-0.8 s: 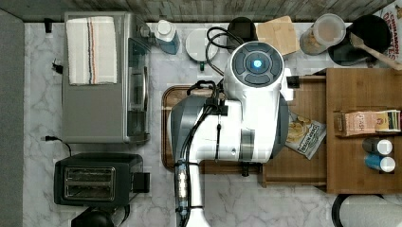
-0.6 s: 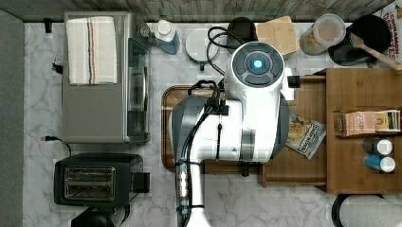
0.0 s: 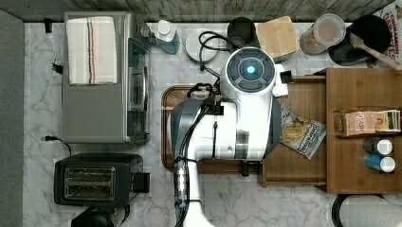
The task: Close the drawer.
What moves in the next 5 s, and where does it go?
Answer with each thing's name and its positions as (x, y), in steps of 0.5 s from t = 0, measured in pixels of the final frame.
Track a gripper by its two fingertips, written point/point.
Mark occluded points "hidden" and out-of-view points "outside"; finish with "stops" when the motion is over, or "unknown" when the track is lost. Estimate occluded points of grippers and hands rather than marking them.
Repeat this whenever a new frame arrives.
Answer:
wooden drawer: (296, 130) (296, 130) (296, 130) (296, 130) (296, 130) (298, 130) (307, 130) (328, 130) (347, 130) (353, 130) (353, 130)
grey chip bag: (297, 131) (297, 131) (297, 131) (297, 131) (297, 131) (298, 131) (308, 131) (328, 131) hidden hidden hidden
gripper: (239, 102)/(234, 99) (235, 110)/(230, 109) (236, 115)/(231, 115) (235, 118)/(231, 118) (236, 121)/(232, 121) (239, 130)/(234, 130) (246, 130)/(241, 131) (271, 129)/(266, 130) (294, 122)/(289, 123) (302, 120)/(297, 121) (303, 120)/(298, 121)

